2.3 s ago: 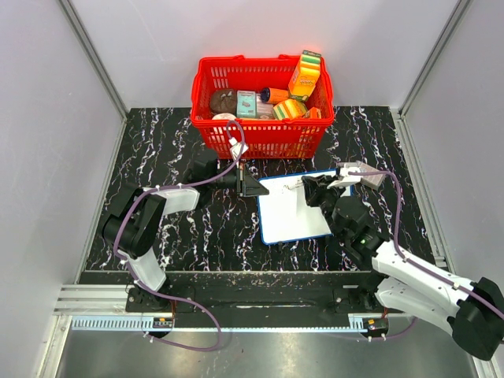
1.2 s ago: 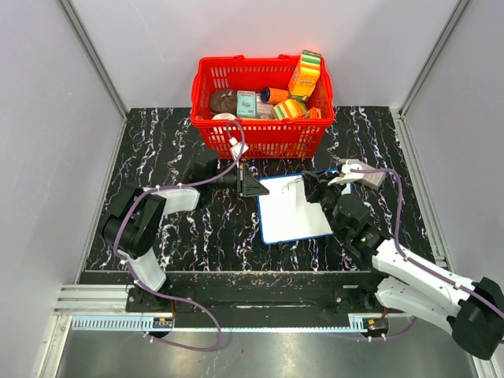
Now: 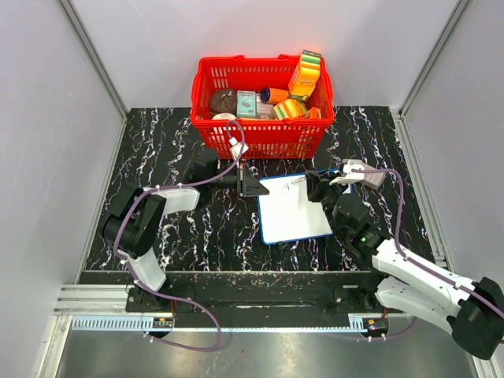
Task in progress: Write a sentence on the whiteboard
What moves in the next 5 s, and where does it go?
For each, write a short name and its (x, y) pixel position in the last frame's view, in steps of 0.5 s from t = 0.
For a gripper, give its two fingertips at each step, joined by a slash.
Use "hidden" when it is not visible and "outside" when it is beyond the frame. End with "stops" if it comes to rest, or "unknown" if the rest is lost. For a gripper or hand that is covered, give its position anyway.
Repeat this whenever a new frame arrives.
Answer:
robot's right gripper: (308, 171)/(310, 171) (309, 171)/(311, 171) (308, 171)/(309, 172) (308, 178)/(310, 178) (308, 177)/(310, 177) (309, 174)/(310, 174) (309, 172)/(311, 172) (310, 176)/(311, 176) (308, 180)/(310, 180) (305, 181)/(306, 181) (309, 172)/(311, 172)

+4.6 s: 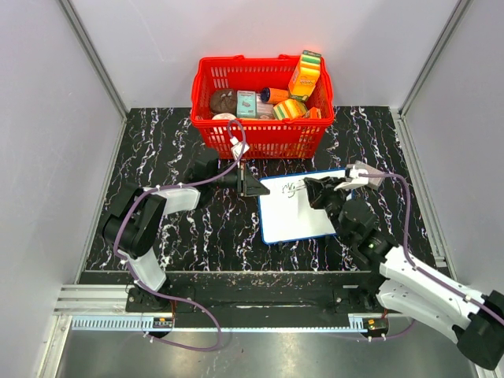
white marker pen: (306, 186) (309, 176) (313, 176) (312, 172) (312, 172) (312, 177) (312, 181) (313, 181) (314, 179) (314, 180) (315, 184)
robot's right gripper: (307, 178)/(309, 178) (313, 169)/(315, 169) (315, 168)/(317, 168) (315, 164)/(316, 164) (316, 163)/(317, 164) (316, 170)/(317, 170) (315, 175)/(316, 176) (315, 172)/(316, 173) (317, 169)/(318, 169) (318, 171)/(319, 171) (318, 177)/(320, 177)

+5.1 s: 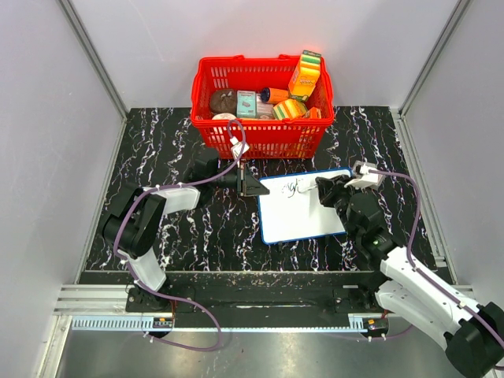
white marker pen: (316, 185) (316, 180) (314, 179) (318, 178) (319, 175) (317, 174) (317, 178) (317, 182) (319, 182) (325, 176) (328, 173)
robot's right gripper: (319, 178)/(321, 178) (319, 171)/(321, 172) (318, 170)/(319, 170) (323, 169)/(324, 169) (323, 167)/(325, 167) (321, 166)/(322, 166) (321, 167)/(322, 167) (320, 174)/(321, 174) (322, 177)/(323, 177) (327, 171)/(328, 171) (333, 165)/(334, 165)

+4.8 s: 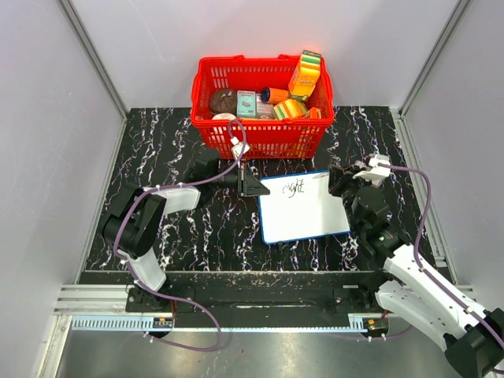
white marker pen: (328, 173) (328, 174) (327, 173) (325, 179) (324, 186) (322, 184) (321, 180) (324, 181) (327, 181) (324, 175) (324, 171)
robot's right gripper: (333, 165)/(334, 165) (332, 165)/(334, 166) (330, 165)/(332, 165) (328, 170)/(329, 171) (326, 179)/(328, 179) (326, 173)/(327, 174) (325, 170)/(327, 171) (328, 171)/(330, 171) (331, 172)/(333, 172) (325, 165)/(327, 166) (323, 162)/(325, 162)

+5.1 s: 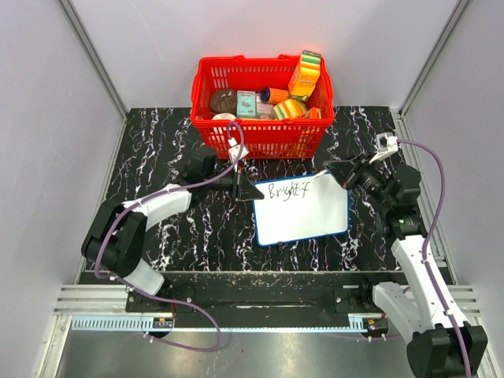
blue-framed whiteboard: (301, 208) (297, 209) (295, 209) (295, 209) (295, 209) (295, 209) (299, 207) (282, 216) stops
white marker pen: (326, 172) (322, 178) (325, 187) (334, 197) (338, 205) (341, 207) (341, 208) (341, 208) (341, 208) (339, 208) (336, 207)
robot's left gripper: (263, 196)/(263, 196) (247, 195)/(258, 203) (244, 221)/(262, 231) (279, 256)/(297, 264) (278, 261)/(294, 264) (278, 251)/(291, 252) (278, 249)/(283, 250) (257, 256)/(261, 256) (247, 264)/(270, 267) (239, 244)/(266, 249) (211, 196)/(228, 192)
robot's right gripper: (325, 163)/(326, 163) (324, 169)/(325, 169) (330, 178)/(331, 178) (341, 187)/(342, 187) (346, 194)/(348, 195) (348, 197)/(350, 197) (349, 197)/(350, 197) (349, 197)/(350, 197) (349, 197)/(350, 197) (346, 199)/(347, 199) (343, 196)/(344, 196)

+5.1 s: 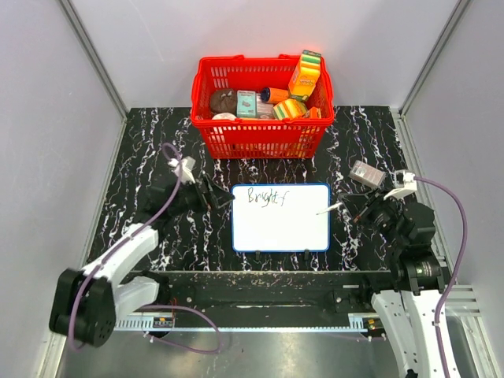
white marker pen: (335, 206) (329, 202) (324, 194) (303, 193) (303, 189) (301, 190) (299, 191) (299, 191) (298, 191) (300, 195) (302, 197)
robot's left gripper: (219, 200)/(234, 197) (238, 201)/(244, 202) (244, 203)/(244, 203) (237, 210)/(238, 210) stops
robot's right gripper: (341, 195)/(343, 196) (335, 192)/(337, 192) (329, 183)/(331, 183) (303, 185)/(304, 185) (304, 181)/(305, 180) (303, 181)/(305, 180) (301, 183)/(302, 182) (300, 182)/(301, 182) (299, 182)/(300, 182) (301, 186)/(303, 186) (304, 189)/(305, 189)

